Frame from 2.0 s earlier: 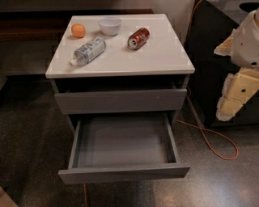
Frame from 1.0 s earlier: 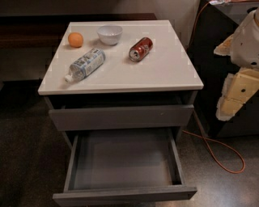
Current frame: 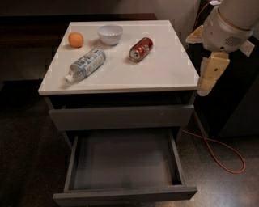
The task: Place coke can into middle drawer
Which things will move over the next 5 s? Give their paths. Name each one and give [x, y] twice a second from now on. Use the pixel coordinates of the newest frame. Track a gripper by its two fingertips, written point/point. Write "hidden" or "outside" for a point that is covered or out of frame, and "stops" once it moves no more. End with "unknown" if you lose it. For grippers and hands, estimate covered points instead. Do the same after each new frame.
robot gripper: [187, 40]/[202, 94] [174, 36]/[193, 84] [159, 29]/[183, 73] [148, 26]/[180, 66] [143, 27]/[179, 63] [138, 29]/[174, 62] [131, 32]/[167, 61] [124, 36]/[162, 60] [122, 41]/[160, 59] [125, 45]/[159, 60] [132, 49]/[151, 58]

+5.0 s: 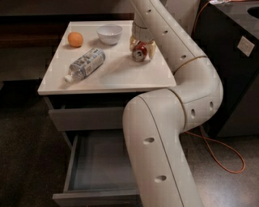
red coke can: [142, 49] [141, 45] [140, 36] [139, 43] [137, 51] [137, 58] [137, 63] [138, 68] [138, 81] [136, 98] [135, 115]
robot gripper: [132, 49]/[151, 58] [132, 45]/[148, 53] [130, 36]/[147, 45] [128, 41]/[146, 53] [127, 47]/[145, 61] [126, 53]/[145, 68] [126, 58]/[147, 73] [127, 64]/[149, 78] [126, 80]/[150, 89] [126, 101]/[149, 104] [126, 122]/[149, 118]

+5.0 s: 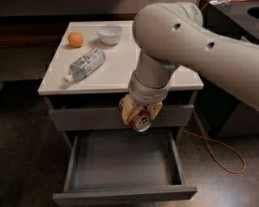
red coke can: [135, 115] [137, 119] [138, 123] [134, 132] [129, 141] [126, 149] [125, 154] [123, 160] [123, 165] [122, 169] [122, 170]
robot gripper: [126, 122]/[149, 118] [128, 126]/[150, 122] [129, 131]/[151, 126] [127, 141]/[145, 134] [124, 150]/[140, 143] [122, 158]/[136, 151] [123, 164]/[135, 156] [124, 169]/[133, 161] [123, 175]/[132, 166] [123, 179]/[132, 170] [123, 180]/[132, 172]

